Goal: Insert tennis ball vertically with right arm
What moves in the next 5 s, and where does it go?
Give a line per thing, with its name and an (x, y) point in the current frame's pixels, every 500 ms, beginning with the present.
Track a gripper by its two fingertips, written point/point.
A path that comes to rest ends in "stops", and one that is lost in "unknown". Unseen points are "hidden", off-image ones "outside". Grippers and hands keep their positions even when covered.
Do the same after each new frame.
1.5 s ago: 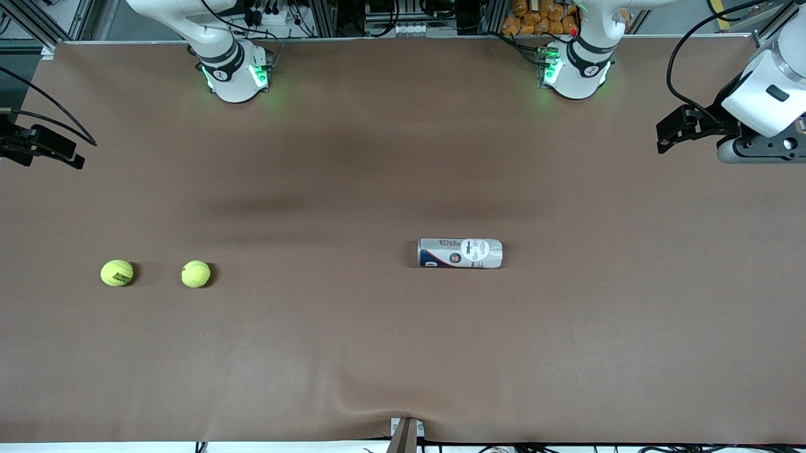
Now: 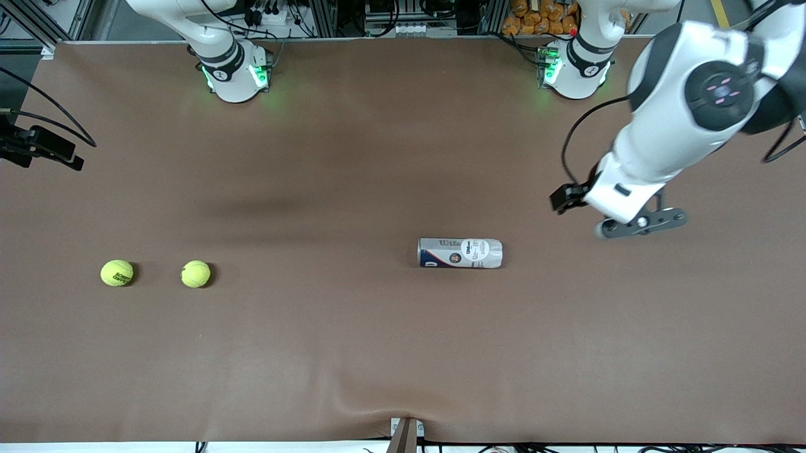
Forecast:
yellow tennis ball: (195, 273) (195, 273) (195, 273) (195, 273) (195, 273) (195, 273) (195, 273) (195, 273) (195, 273) (163, 264) (109, 242)
robot's left gripper: (559, 211)/(605, 203) (521, 220)/(565, 214) (466, 231)/(505, 246) (438, 231)/(460, 261) (432, 227)/(440, 259) (442, 232)/(443, 263) (444, 232)/(443, 263) (455, 232)/(455, 264) (463, 236)/(464, 267) (465, 240)/(466, 266) (467, 243)/(469, 268)
robot's right gripper: (32, 163)/(80, 166) (40, 182)/(88, 185) (67, 229)/(112, 232) (117, 257)/(155, 261) (145, 265)/(179, 269) (165, 265)/(198, 269) (173, 269)/(206, 272) (178, 269)/(209, 272) (183, 270)/(205, 272) (155, 263)/(180, 265) (97, 236)/(125, 237)

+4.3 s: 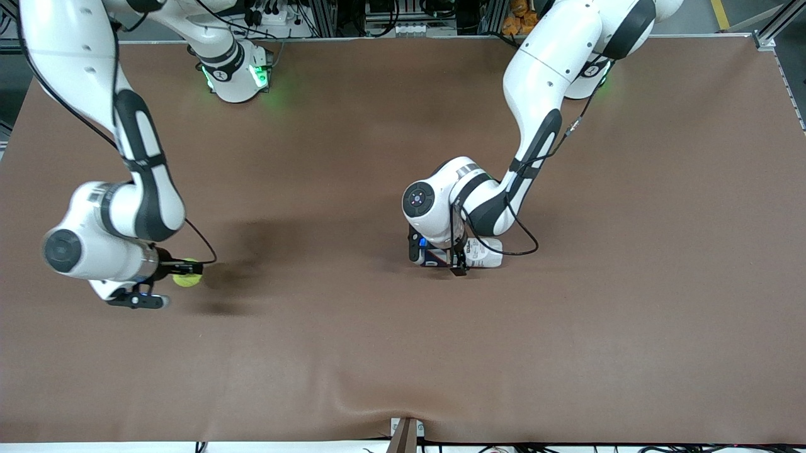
yellow tennis ball: (186, 272) (130, 252) (80, 227) (54, 213) (50, 209) (58, 209) (106, 214) (153, 222) (211, 232) (269, 244) (309, 251)
white and blue tennis ball can: (460, 253) (462, 253) (447, 255) (396, 262) (355, 269) (344, 263) (350, 266) stops
robot's left gripper: (464, 238)/(466, 267) (467, 242)/(469, 268) (456, 245)/(458, 271) (396, 253)/(402, 279) (351, 267)/(365, 292) (335, 265)/(352, 288) (339, 267)/(356, 289) stops
robot's right gripper: (176, 268)/(199, 270) (120, 247)/(146, 248) (69, 221)/(100, 223) (36, 205)/(71, 206) (37, 204)/(73, 205) (43, 204)/(78, 205) (94, 206)/(128, 211) (143, 211)/(175, 221) (201, 220)/(229, 234) (264, 230)/(289, 247) (315, 235)/(337, 253)

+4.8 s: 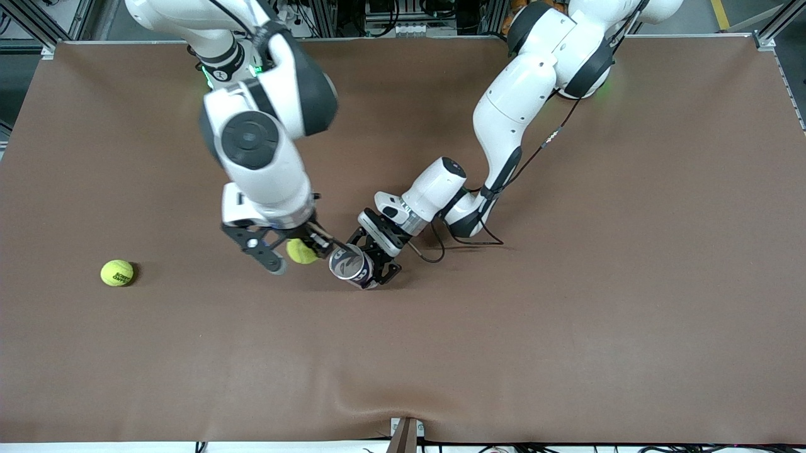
yellow tennis ball: (304, 249) (318, 253) (333, 257) (345, 261) (349, 262) (353, 263) stops
robot's right gripper: (300, 234)/(322, 252) (329, 239)/(350, 257) (340, 244)/(360, 262) (338, 246)/(358, 265) (332, 244)/(358, 269) (312, 245)/(336, 269) (205, 237)/(238, 257) (98, 245)/(138, 255) (58, 259)/(102, 263) (62, 267)/(103, 267) (69, 269)/(108, 267)

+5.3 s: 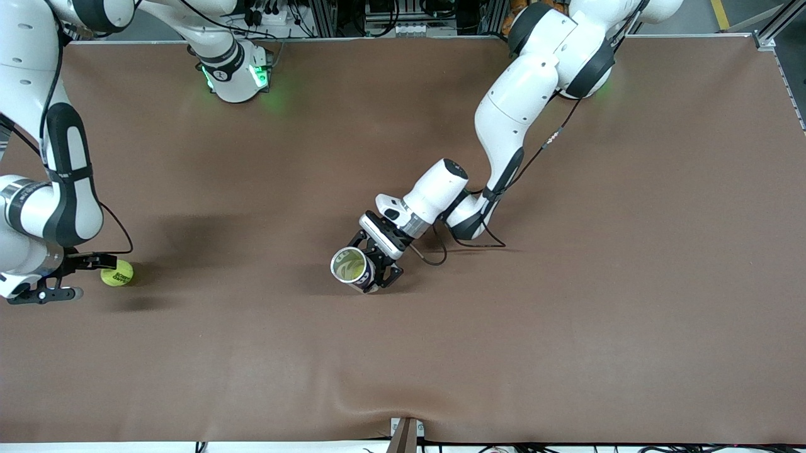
yellow tennis ball with black logo: (117, 273) (117, 273) (117, 273) (115, 273) (121, 267) (161, 251) (230, 237) (292, 227) (312, 238) (332, 249) (342, 256)
robot's right gripper: (73, 269)/(111, 265) (90, 273)/(126, 271) (100, 274)/(124, 273) (103, 275)/(127, 273) (99, 270)/(124, 270) (141, 245)/(167, 251) (221, 228)/(246, 241) (287, 219)/(309, 236) (327, 233)/(348, 251) (328, 241)/(348, 259) (330, 244)/(350, 262)

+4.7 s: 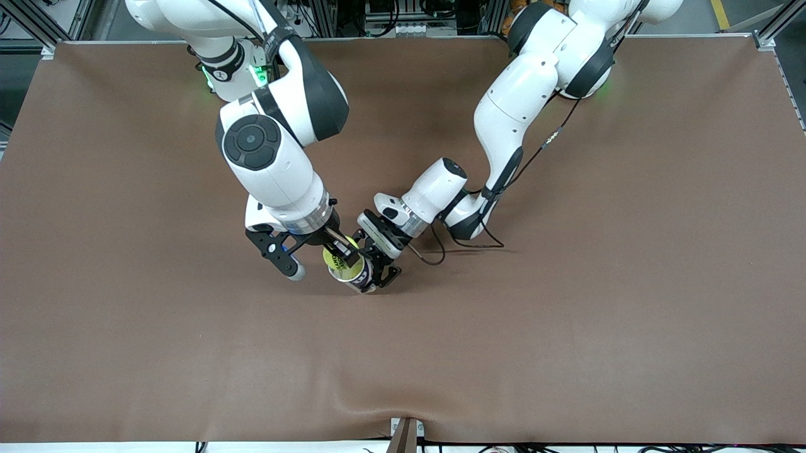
yellow tennis ball with black logo: (341, 254) (342, 258) (343, 261) (344, 263) (350, 268) (351, 268) (352, 268) (355, 269) (361, 265) (363, 261) (361, 258)
robot's left gripper: (343, 270)/(361, 292) (342, 270)/(361, 291) (342, 270)/(361, 291) (342, 270)/(361, 292) (342, 270)/(361, 292) (342, 270)/(361, 292) (343, 269)/(362, 291) (345, 268)/(369, 294) (355, 267)/(378, 293) (357, 251)/(379, 276) (380, 251)/(403, 275)
robot's right gripper: (330, 244)/(350, 262) (330, 245)/(350, 263) (331, 249)/(350, 266) (326, 245)/(354, 270) (325, 245)/(354, 271) (297, 236)/(331, 261) (206, 213)/(246, 235) (113, 220)/(157, 239) (27, 221)/(71, 238) (20, 219)/(64, 236) (1, 202)/(51, 212)

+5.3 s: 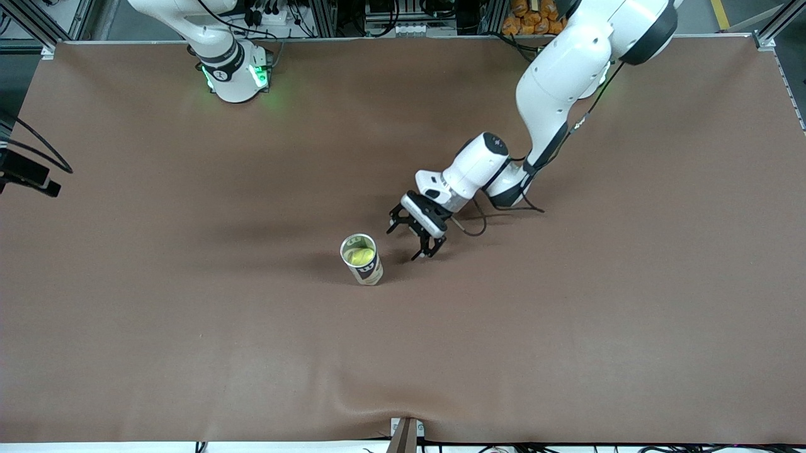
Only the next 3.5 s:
robot's left gripper: (389, 234)/(412, 258) (419, 230)/(445, 253) (437, 241)/(466, 262) (483, 258)/(520, 275) (560, 248)/(606, 260) (654, 207)/(708, 211) (694, 169)/(752, 168) (684, 141)/(742, 136)
robot's right gripper: (5, 189)/(57, 192) (24, 175)/(74, 175) (17, 175)/(67, 176) (24, 176)/(75, 177) (24, 177)/(74, 177) (29, 177)/(80, 177) (27, 177)/(78, 177) (16, 174)/(69, 175)

